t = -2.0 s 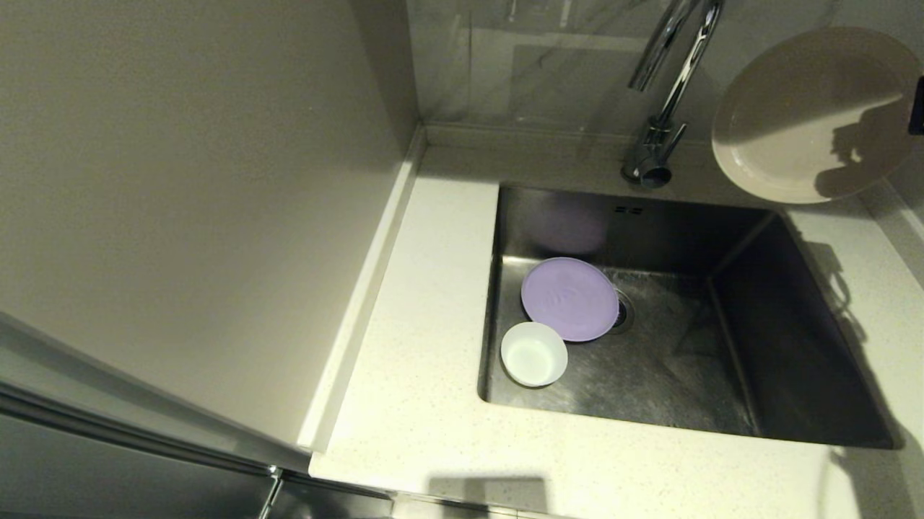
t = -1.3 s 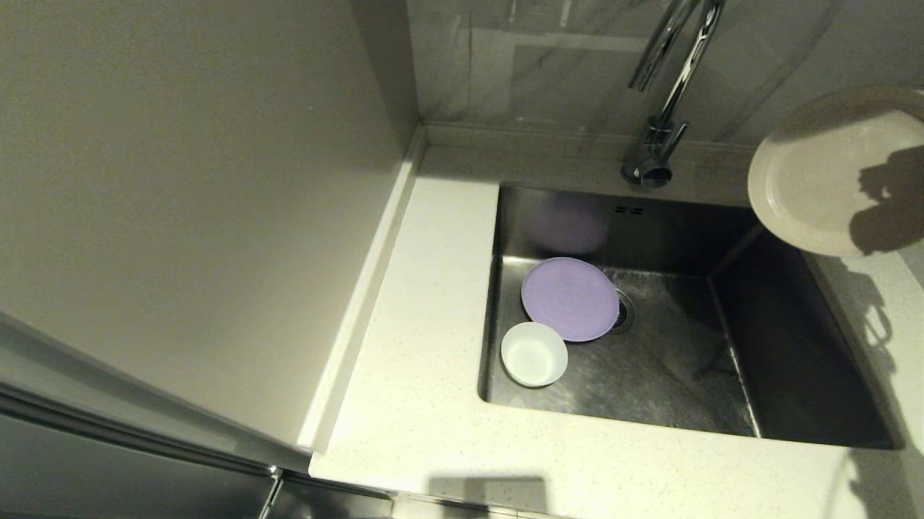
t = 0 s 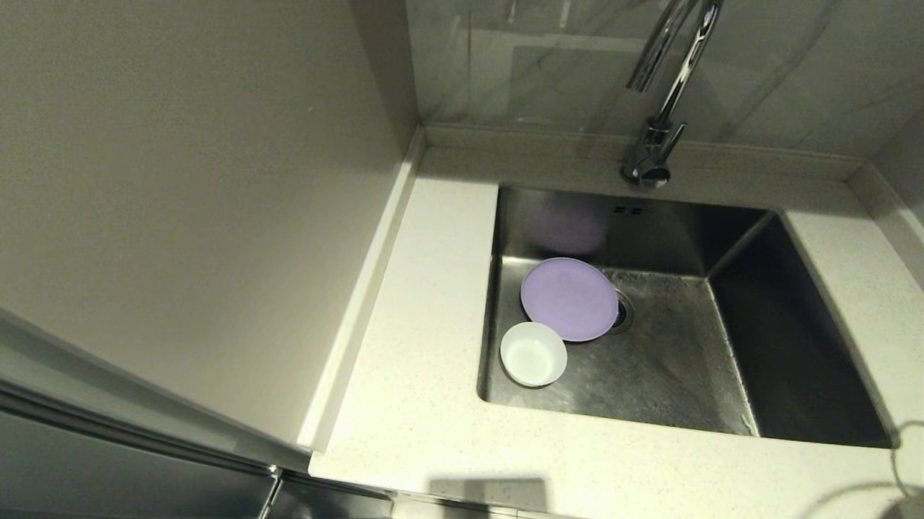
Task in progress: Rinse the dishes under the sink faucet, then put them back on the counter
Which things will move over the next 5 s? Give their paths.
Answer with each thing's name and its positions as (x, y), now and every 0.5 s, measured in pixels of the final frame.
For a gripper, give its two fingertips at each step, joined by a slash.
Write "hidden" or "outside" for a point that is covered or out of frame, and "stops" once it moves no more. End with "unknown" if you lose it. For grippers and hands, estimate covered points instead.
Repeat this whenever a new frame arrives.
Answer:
robot's right gripper: outside outside outside outside outside (815, 276)/(875, 273) (739, 319)/(799, 336) (639, 289)/(688, 306) (601, 300)/(647, 313) (588, 310)/(632, 319) (576, 307)/(619, 315)

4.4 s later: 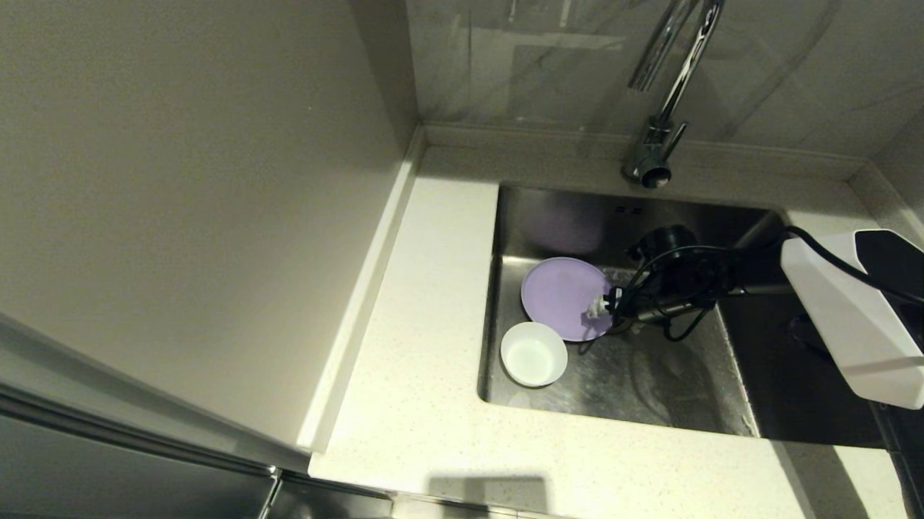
purple plate: (570, 298) (570, 298) (569, 298) (562, 300) (561, 299) (591, 286) (625, 274) (654, 270) (701, 261) (747, 243) (795, 187)
white bowl: (534, 355) (534, 355) (534, 355) (533, 358) (530, 365) (531, 366) (555, 385) (592, 391) (610, 377) (624, 365) (619, 361)
robot's right gripper: (590, 310)/(635, 319) (577, 307)/(621, 316) (574, 312)/(614, 319) (595, 314)/(599, 315) (603, 303)/(604, 303) (639, 268)/(640, 268) (676, 249)/(677, 249) (710, 250)/(711, 250) (746, 262)/(747, 262) (814, 215)/(815, 215) (876, 169)/(878, 169)

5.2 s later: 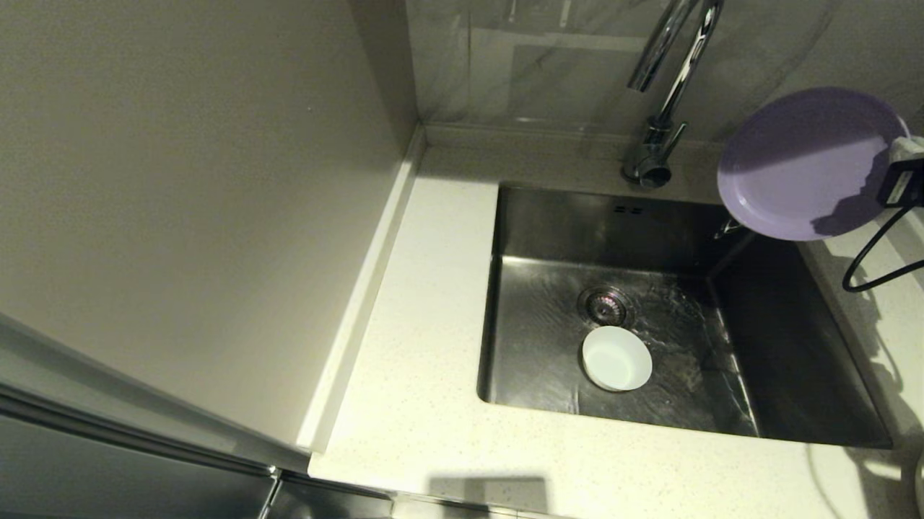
purple plate: (814, 164) (871, 86) (878, 79) (855, 177) (862, 262) (872, 279) (875, 287) stops
robot's right gripper: (900, 146)/(903, 146) outside outside outside outside outside outside outside (874, 233)/outside (781, 249)/(783, 249) (712, 300)/(714, 299)

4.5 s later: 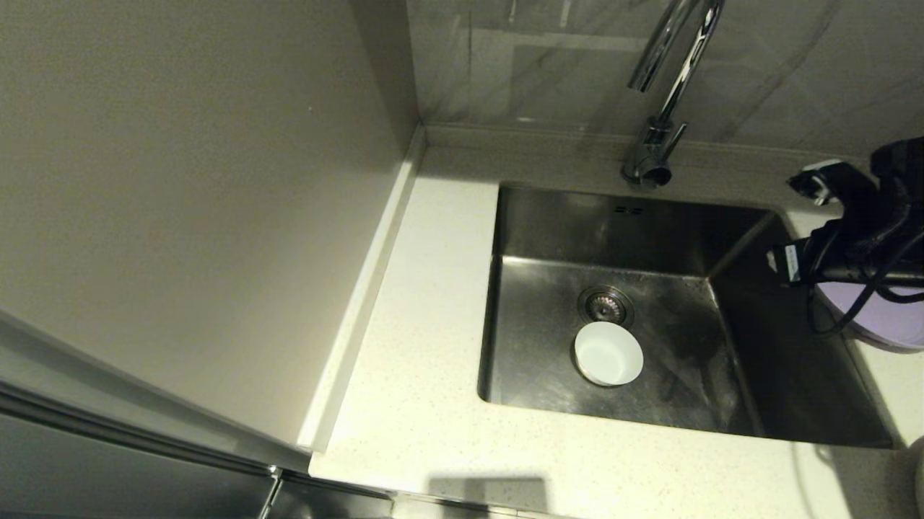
white bowl: (609, 353) (609, 353) (609, 353) (609, 353) (609, 353) (609, 353) (608, 351) (605, 337) (617, 317) (669, 255) (769, 157)
robot's right gripper: (775, 255)/(777, 255) (709, 301)/(711, 300) (663, 345)/(696, 330) (628, 345)/(670, 324) (613, 341)/(657, 320) (606, 345)/(650, 324) (611, 345)/(643, 330) (628, 332)/(629, 332) (644, 307)/(645, 306) (696, 244)/(697, 244) (810, 145)/(813, 144)

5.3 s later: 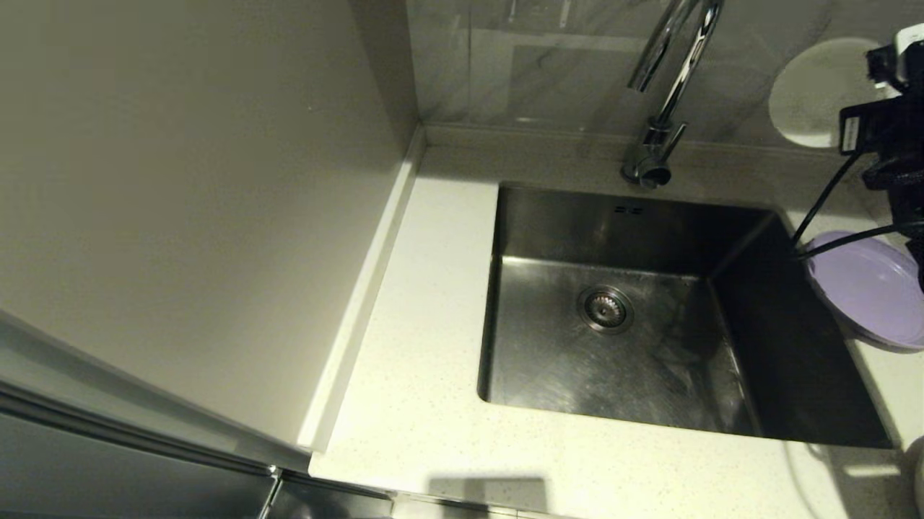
white bowl: (834, 94) (851, 88) hidden hidden hidden (914, 267) (899, 264) (883, 261) (879, 264) stops
robot's right gripper: (886, 82)/(889, 82) (917, 73)/(920, 72) outside outside outside outside outside outside (923, 237)/outside (882, 171)/outside outside

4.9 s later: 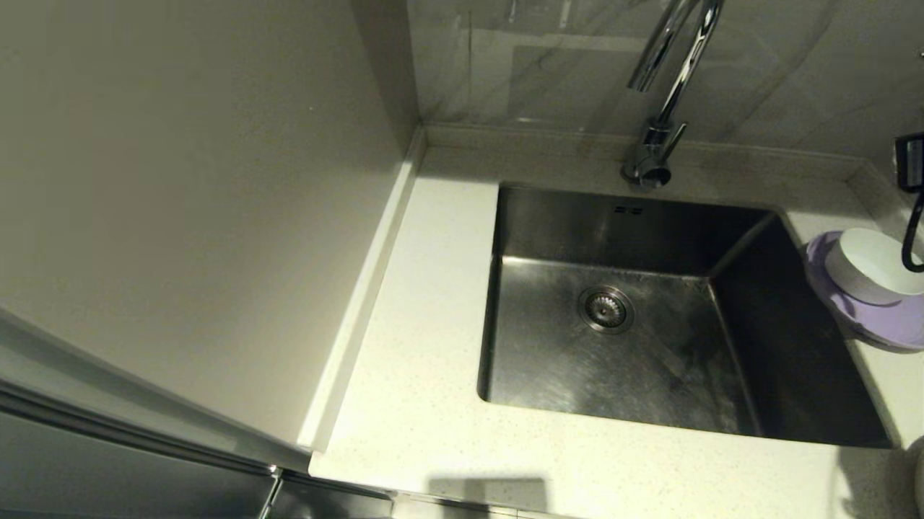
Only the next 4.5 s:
robot's right gripper: (908, 148)/outside outside outside (733, 212)/outside outside outside outside stops

